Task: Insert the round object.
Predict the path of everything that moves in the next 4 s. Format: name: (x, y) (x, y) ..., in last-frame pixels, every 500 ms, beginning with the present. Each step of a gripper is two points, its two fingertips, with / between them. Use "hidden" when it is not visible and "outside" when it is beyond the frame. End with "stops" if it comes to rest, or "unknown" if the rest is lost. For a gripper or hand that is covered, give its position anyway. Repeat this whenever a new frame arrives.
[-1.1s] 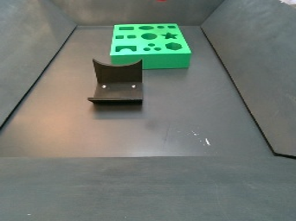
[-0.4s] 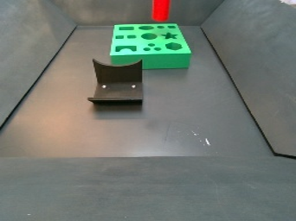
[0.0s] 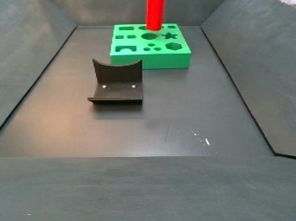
red cylinder: (155, 15) (146, 19) (145, 19) (150, 19) (151, 19) (150, 19) (151, 20) stops
robot gripper: outside outside outside outside outside (141, 3)/(160, 3) (141, 8)/(161, 9) (142, 14)/(162, 15) (142, 18)/(162, 18)

